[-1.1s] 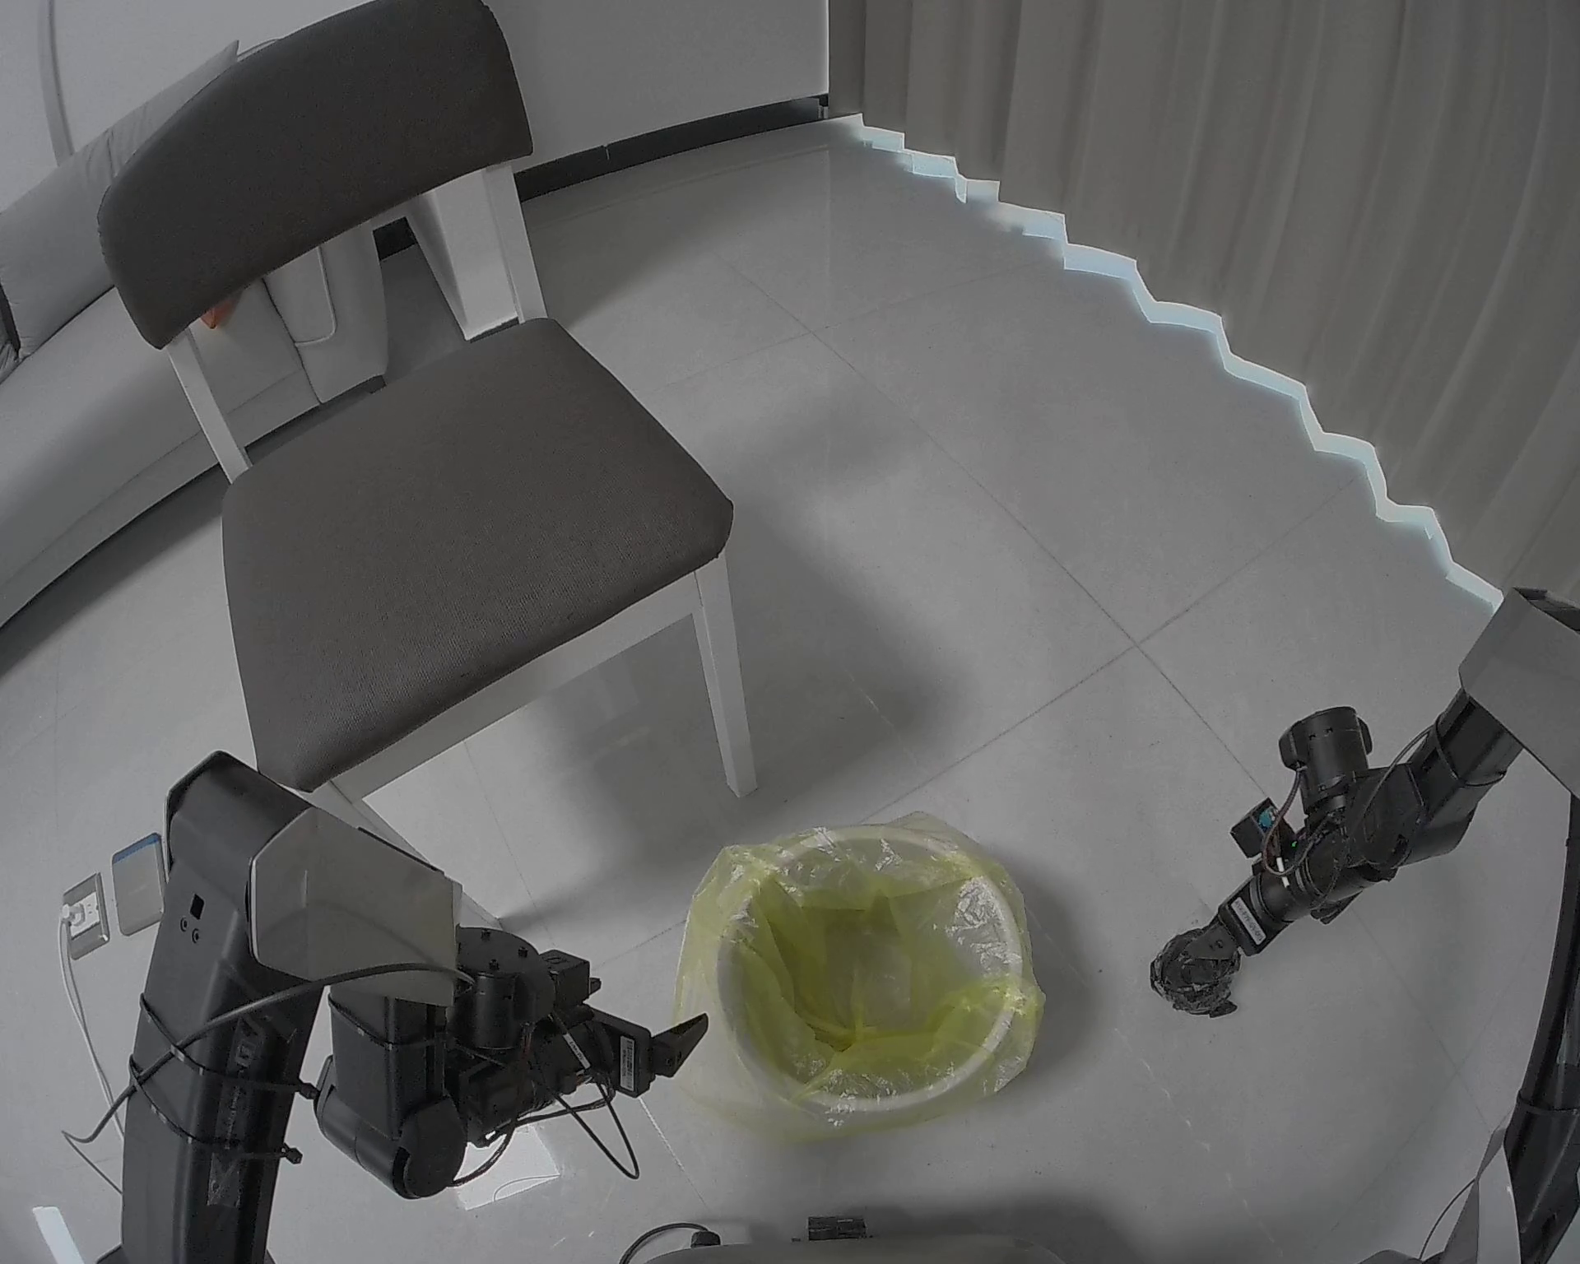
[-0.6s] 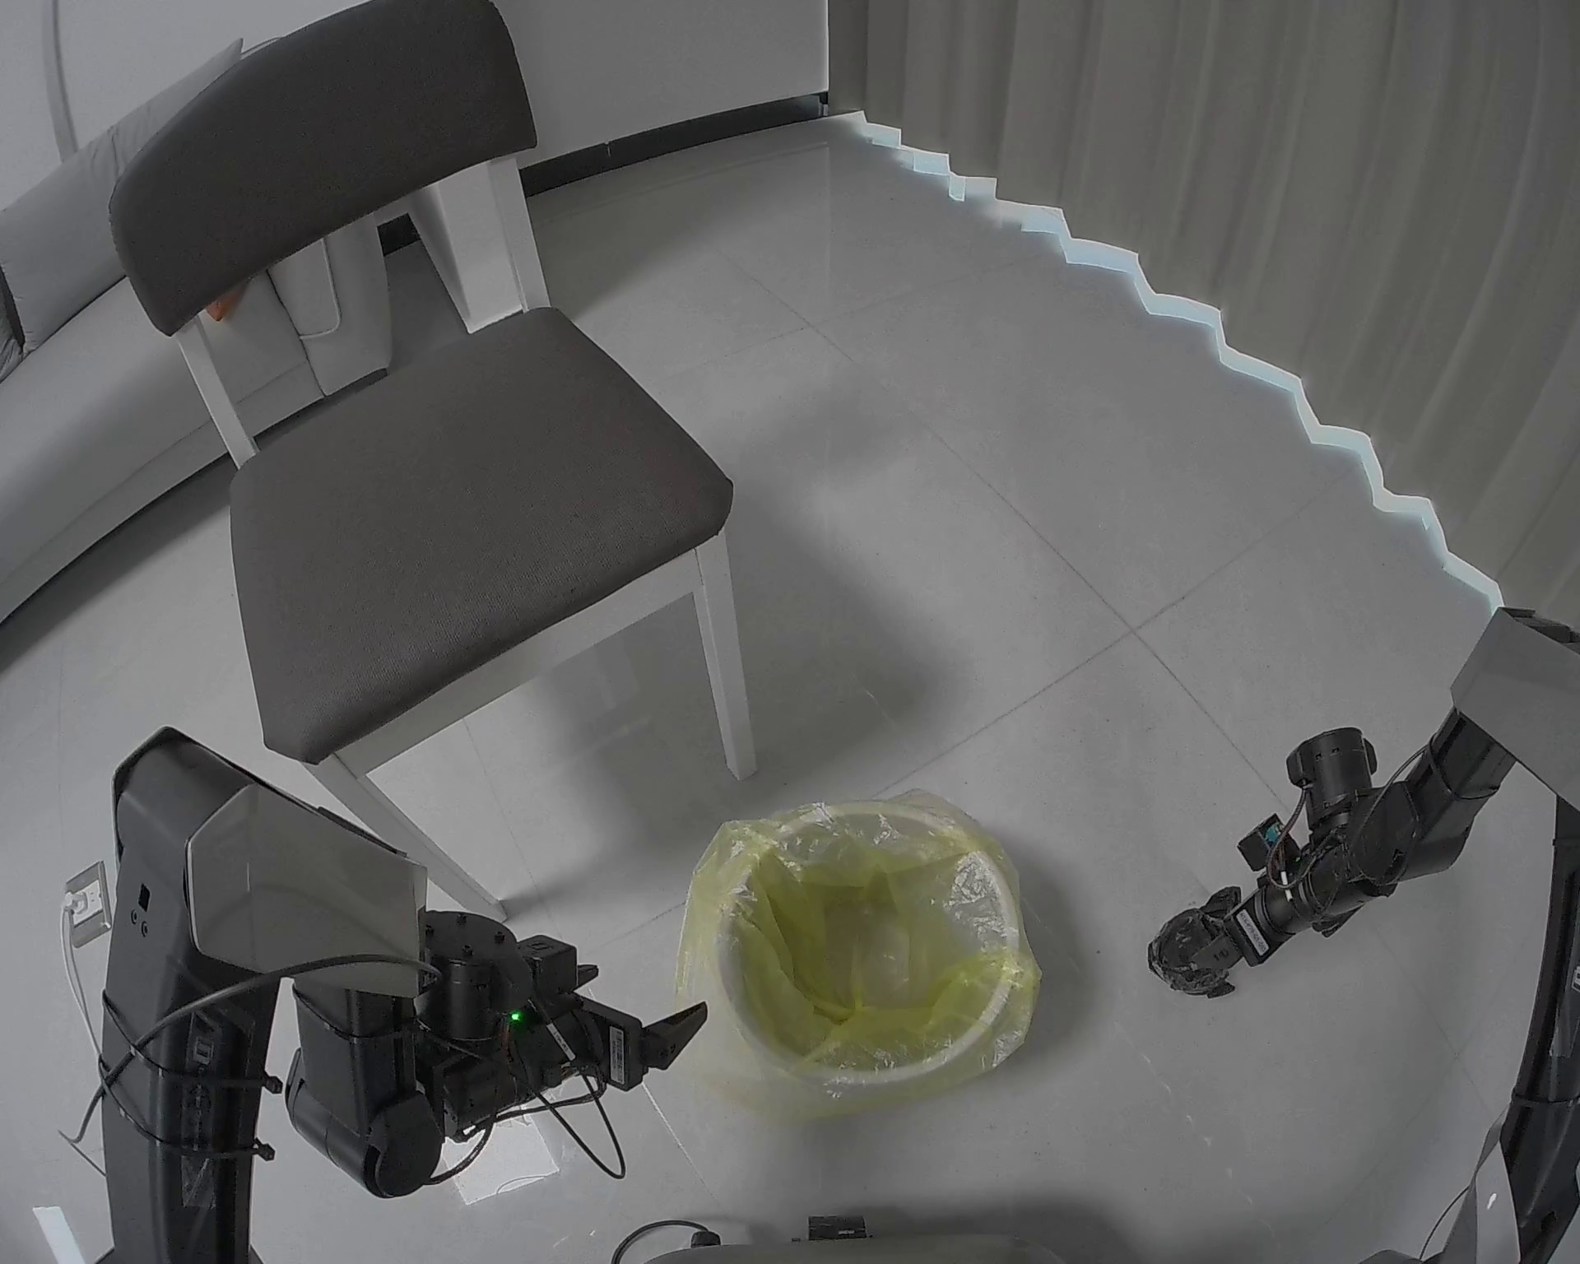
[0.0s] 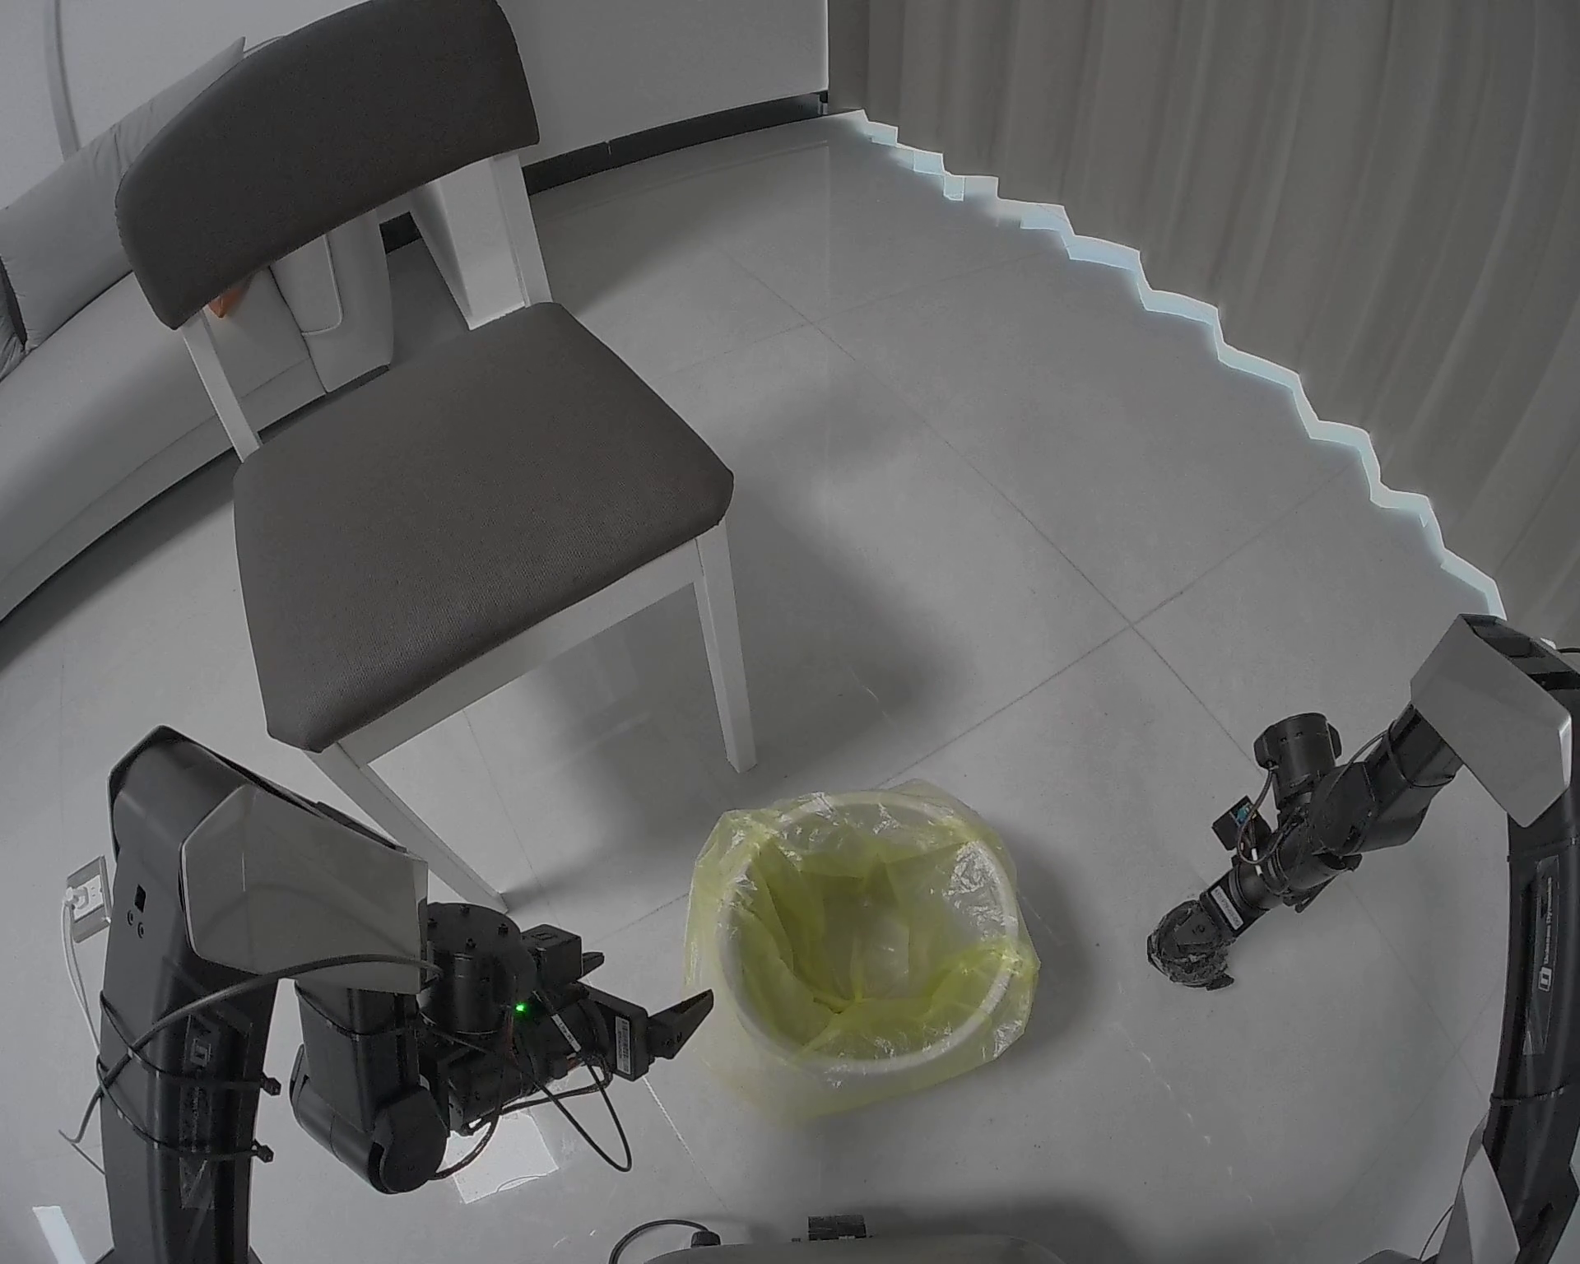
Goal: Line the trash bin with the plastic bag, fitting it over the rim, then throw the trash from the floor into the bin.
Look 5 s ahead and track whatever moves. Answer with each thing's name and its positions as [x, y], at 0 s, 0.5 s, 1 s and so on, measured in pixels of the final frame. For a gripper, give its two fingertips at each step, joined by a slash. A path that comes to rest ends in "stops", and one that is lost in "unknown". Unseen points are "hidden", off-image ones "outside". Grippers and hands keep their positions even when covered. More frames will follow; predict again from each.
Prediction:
crumpled black trash: [1192, 948] [1192, 948] [1194, 950] [1200, 949] [1187, 902] [1102, 852] [1003, 891] [922, 978] [886, 987] [866, 993] [852, 995]
robot's left gripper: [605, 964]/[709, 1005] [607, 963]/[711, 1003] [606, 962]/[710, 1002] [607, 966]/[710, 1006] [606, 964]/[709, 1004] [596, 954]/[702, 994] [585, 950]/[694, 990] [578, 944]/[692, 982] [586, 945]/[701, 984] [585, 946]/[699, 982] [594, 927]/[708, 960]
robot's right gripper: [1182, 931]/[1250, 876] [1178, 923]/[1244, 870] [1212, 908]/[1218, 903] [1229, 908]/[1232, 905] [1243, 851]/[1246, 847] [1167, 780]/[1170, 774] [999, 801]/[1002, 793] [921, 925]/[923, 918] [912, 949]/[914, 942] [869, 953]/[874, 939] [879, 957]/[931, 849]

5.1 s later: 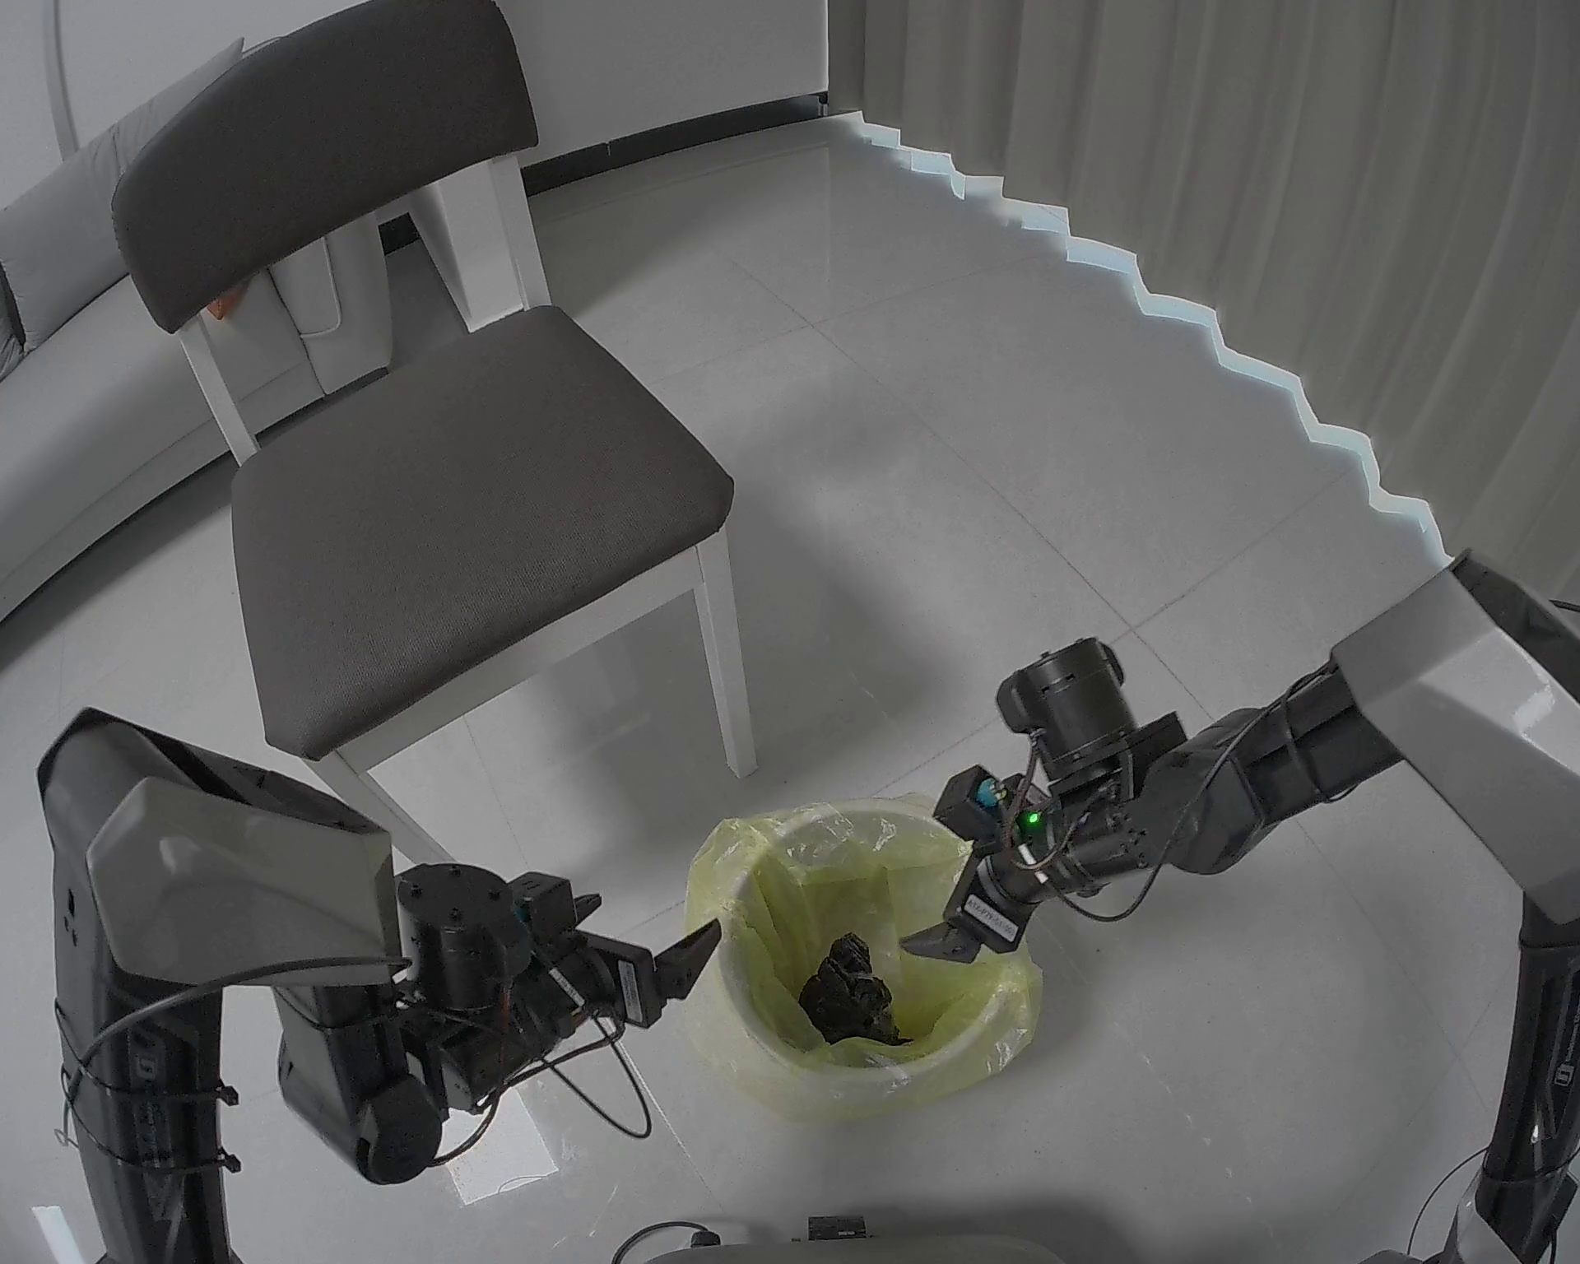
robot's left gripper: [602, 905]/[715, 934] [632, 816]/[735, 832] [638, 836]/[733, 863] [577, 807]/[673, 823] [502, 739]/[606, 747] [345, 695]/[455, 721] [141, 847]/[223, 932] [82, 1036]/[195, 1097] [77, 1058]/[186, 1110] stops
robot's right gripper: [906, 938]/[961, 832] [1041, 886]/[1102, 781] [1090, 874]/[1150, 757] [1118, 864]/[1180, 748] [1217, 753]/[1310, 667] [1437, 806]/[1530, 735] [1539, 981]/outside [1514, 1031]/outside [1522, 1027]/outside [1530, 1019]/outside [1489, 1060]/[1571, 1004]

